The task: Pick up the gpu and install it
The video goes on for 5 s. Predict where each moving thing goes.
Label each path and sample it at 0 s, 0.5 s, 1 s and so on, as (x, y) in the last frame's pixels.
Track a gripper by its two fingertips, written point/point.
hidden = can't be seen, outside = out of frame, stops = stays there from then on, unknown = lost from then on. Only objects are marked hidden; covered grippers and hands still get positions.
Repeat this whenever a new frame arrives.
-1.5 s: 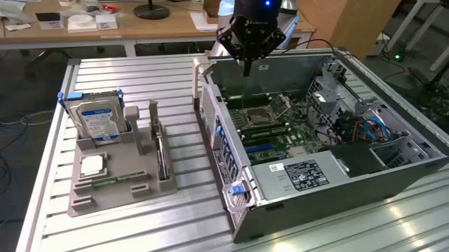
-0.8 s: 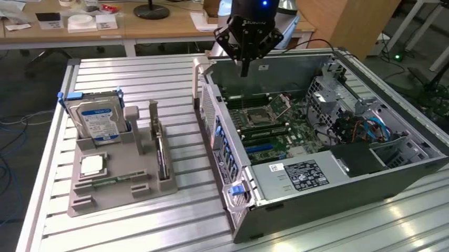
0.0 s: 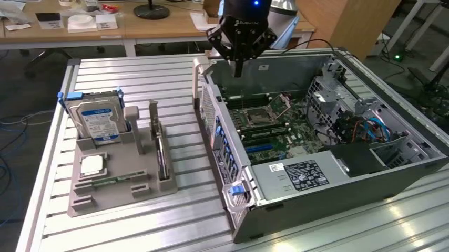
gripper: (235, 76)/(235, 76) (230, 76)/(230, 76) (225, 76)/(225, 76) (220, 77)/(220, 77) (215, 77)/(214, 77) (208, 78)/(207, 78) (203, 78)/(203, 78) (199, 79)/(199, 79) (195, 79)/(195, 79) (192, 80)/(191, 80) (188, 80)/(187, 80)

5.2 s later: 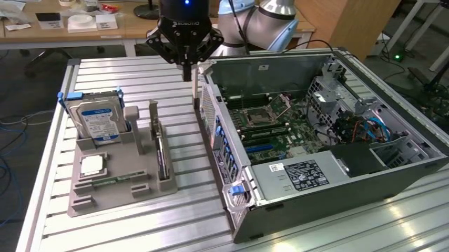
gripper: (186, 80)/(186, 80) (183, 80)/(182, 80) (179, 81)/(179, 81) (175, 81)/(175, 81) (171, 81)/(171, 81) (167, 82)/(167, 82) (163, 82)/(163, 82) (159, 83)/(158, 83) (154, 83)/(154, 83) (150, 84)/(150, 84) (148, 84)/(148, 84)

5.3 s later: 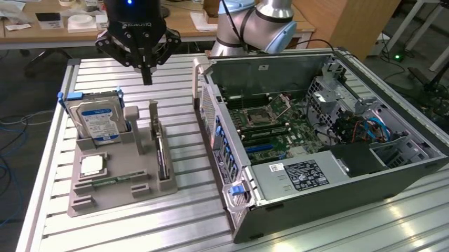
gripper: (148, 84)/(148, 84) (148, 84)/(148, 84) (149, 84)/(146, 84) (154, 83)/(141, 84) (161, 82)/(134, 83) (162, 82)/(131, 84) (162, 83)/(131, 85) (162, 84)/(131, 87) stops

